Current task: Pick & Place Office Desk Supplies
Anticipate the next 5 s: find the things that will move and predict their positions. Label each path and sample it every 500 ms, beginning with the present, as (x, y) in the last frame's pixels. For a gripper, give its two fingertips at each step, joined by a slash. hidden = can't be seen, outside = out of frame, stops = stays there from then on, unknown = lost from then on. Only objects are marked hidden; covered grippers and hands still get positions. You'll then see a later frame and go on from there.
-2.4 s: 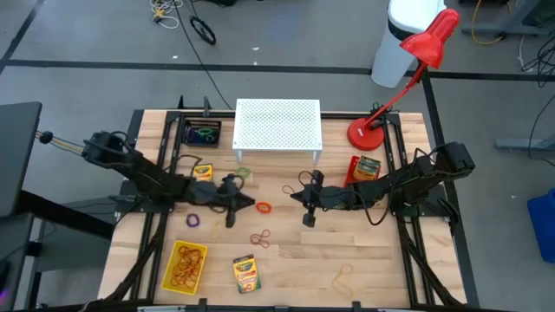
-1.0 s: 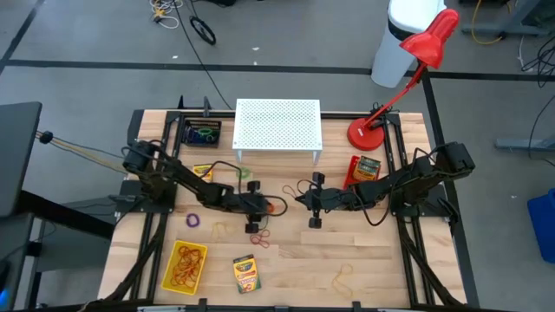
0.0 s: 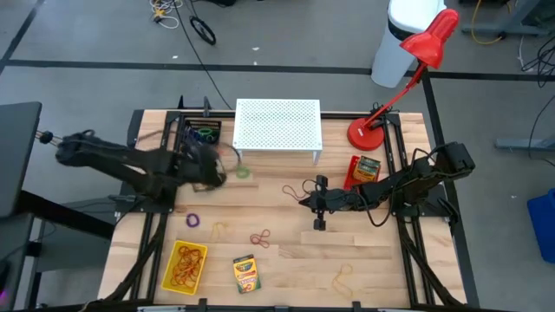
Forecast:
thin brown rubber band: (298, 193) (298, 193) (298, 193) (298, 193) (298, 193) (298, 193) hidden hidden (283, 192) (279, 195) (274, 198)
robot's left gripper: (219, 156)/(221, 158) (199, 131)/(201, 131) (208, 130)/(211, 132) (205, 128)/(211, 132) (223, 137)/(224, 137) (230, 169)/(230, 170) (235, 183)/(235, 184) (241, 185)/(240, 187) (251, 188)/(250, 196) (267, 188)/(266, 200) (270, 193)/(270, 195)
robot's right gripper: (299, 203)/(299, 202) (299, 214)/(299, 213) (300, 216)/(299, 215) (295, 210)/(295, 209) (293, 194)/(293, 193) (296, 195)/(297, 193) (297, 205)/(301, 194) (298, 200)/(298, 196) (282, 197)/(282, 197) (274, 196)/(274, 196) (270, 201)/(270, 201)

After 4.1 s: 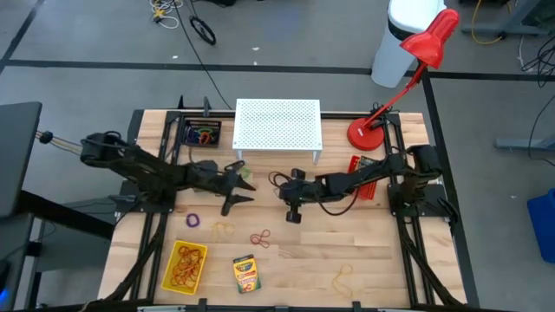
thin brown rubber band: (283, 192) (278, 195) (273, 198) (257, 209) (233, 224) (208, 240) (195, 252) (189, 257) (187, 259) stops
robot's left gripper: (255, 190)/(254, 199) (269, 186)/(269, 197) (270, 196)/(269, 196) (266, 190)/(266, 190) (240, 210)/(240, 210) (196, 246)/(196, 246) (178, 262)/(178, 262) (172, 268)/(172, 268) (168, 275)/(168, 276) (165, 271)/(167, 277) (204, 250)/(204, 251)
robot's right gripper: (280, 197)/(280, 197) (272, 198)/(272, 197) (270, 201)/(270, 200) (276, 193)/(279, 185) (281, 194)/(281, 193) (282, 195)/(282, 194) (281, 195)/(281, 194) stops

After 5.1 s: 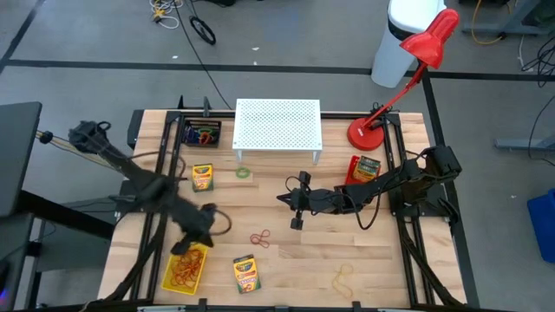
robot's left gripper: (212, 247)/(212, 247) (236, 242)/(236, 242) (243, 224)/(243, 224) (229, 220)/(228, 227) (222, 216)/(221, 225) (222, 220)/(222, 221) (213, 224)/(213, 225) (187, 254)/(187, 254) (185, 257)/(185, 257) (186, 252)/(189, 260) (220, 244)/(220, 256)
robot's right gripper: (277, 197)/(277, 197) (281, 198)/(281, 198) (285, 202)/(285, 202) (285, 201)/(286, 200) (286, 201)/(286, 200) (286, 201)/(286, 200) (286, 201)/(286, 200) (286, 201)/(286, 200) (283, 199)/(284, 198) (282, 203)/(282, 203) (286, 212)/(286, 212)

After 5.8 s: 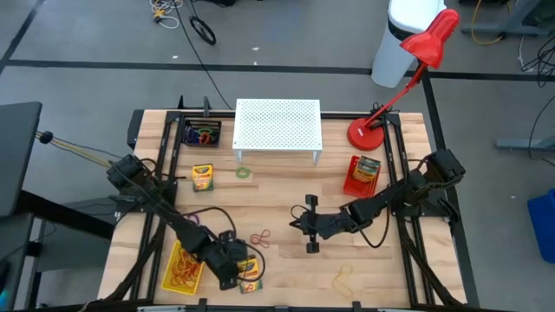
yellow and green crayon box: (248, 274) (251, 271) (259, 251) (263, 238) (268, 219) (271, 211) (273, 207) stops
robot's left gripper: (242, 257)/(243, 270) (244, 262)/(244, 263) (253, 243)/(253, 243) (258, 231)/(258, 231) (261, 215)/(261, 215) (264, 204)/(264, 204) (269, 205)/(269, 207) (266, 207)/(267, 217) (244, 206)/(245, 211) (240, 194)/(240, 194) (243, 184)/(244, 185)
robot's right gripper: (290, 225)/(290, 224) (290, 224)/(290, 224) (297, 220)/(298, 219) (283, 239)/(285, 225) (280, 224)/(284, 210) (289, 226)/(294, 211) (290, 226)/(294, 211) (290, 221)/(295, 206) (282, 208)/(287, 190) (274, 200)/(276, 181) (273, 209)/(274, 191)

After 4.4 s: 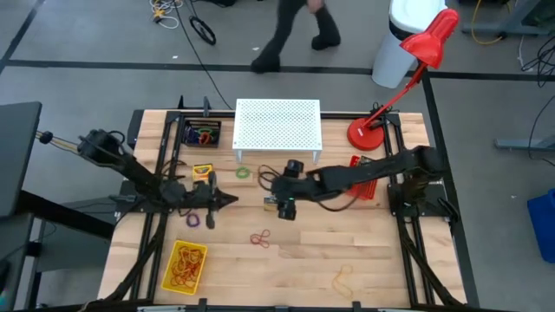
yellow and green crayon box: (274, 204) (274, 204) (274, 204) (275, 201) (276, 198) hidden (357, 176) (358, 178) stops
robot's left gripper: (238, 199)/(238, 199) (243, 184)/(243, 185) stops
robot's right gripper: (275, 200)/(279, 180) (272, 208)/(273, 190) (272, 205)/(274, 189) (273, 208)/(275, 197) (275, 199)/(276, 192) (331, 187)/(332, 180) (361, 180)/(363, 174) (360, 182)/(362, 176) stops

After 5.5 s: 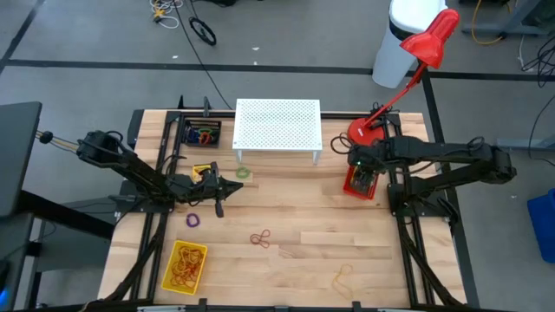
red rubber band: (260, 238) (260, 238) (260, 238) (260, 238) (260, 238) (260, 238) (260, 238) (260, 238) (259, 239) (246, 241) (238, 242)
robot's left gripper: (243, 184)/(244, 185) (243, 184)/(244, 185) (243, 184)/(244, 185) (243, 184)/(244, 185) (243, 184)/(243, 185) (252, 192)/(252, 192) (259, 227)/(258, 230) (255, 233)/(253, 246) (260, 237)/(259, 247) (251, 243)/(251, 243) (224, 249)/(224, 249)
robot's right gripper: (356, 175)/(362, 163) (358, 186)/(359, 185) (357, 186)/(357, 186) (361, 183)/(361, 183) (343, 180)/(344, 179) (315, 201)/(315, 200) (292, 197)/(292, 196) (293, 188)/(293, 188) (292, 190)/(292, 190) (291, 179)/(291, 178) (291, 190)/(292, 187)

